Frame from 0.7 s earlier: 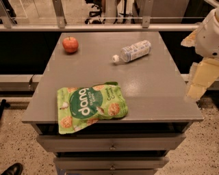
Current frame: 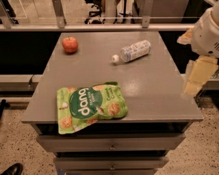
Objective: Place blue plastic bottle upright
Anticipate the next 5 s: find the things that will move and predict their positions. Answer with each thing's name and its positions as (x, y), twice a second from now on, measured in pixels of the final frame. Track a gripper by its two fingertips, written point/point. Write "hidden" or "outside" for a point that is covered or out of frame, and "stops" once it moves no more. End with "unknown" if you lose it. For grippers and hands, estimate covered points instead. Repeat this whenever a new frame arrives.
clear plastic bottle with white cap: (133, 52) (133, 52) (133, 52) (133, 52) (133, 52) (133, 52) (132, 50) (131, 47) (133, 42) (138, 36) (144, 28)
robot gripper with yellow fingers: (186, 97)/(178, 41) (174, 84)/(161, 34) (159, 73)/(142, 28) (143, 67)/(125, 28) (134, 65)/(117, 30) (131, 66)/(115, 32) (129, 63)/(119, 38) (126, 58)/(121, 40) (128, 51)/(124, 34) (132, 42)/(129, 28) (136, 32)/(136, 20)

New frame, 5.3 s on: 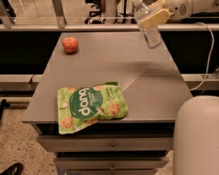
clear plastic bottle with white cap: (147, 23) (149, 24) (150, 23) (149, 24) (147, 22) (146, 26) (144, 32) (143, 39) (142, 42) (142, 44) (143, 45)
robot gripper with yellow fingers: (140, 25)/(141, 16) (140, 22)/(143, 14) (142, 20)/(145, 12) (141, 21)/(144, 13) (141, 19)/(144, 11) (139, 26)/(143, 17) (137, 32)/(142, 24) (136, 38)/(141, 30) (136, 41)/(141, 33) (137, 44)/(143, 33) (139, 53)/(149, 33)

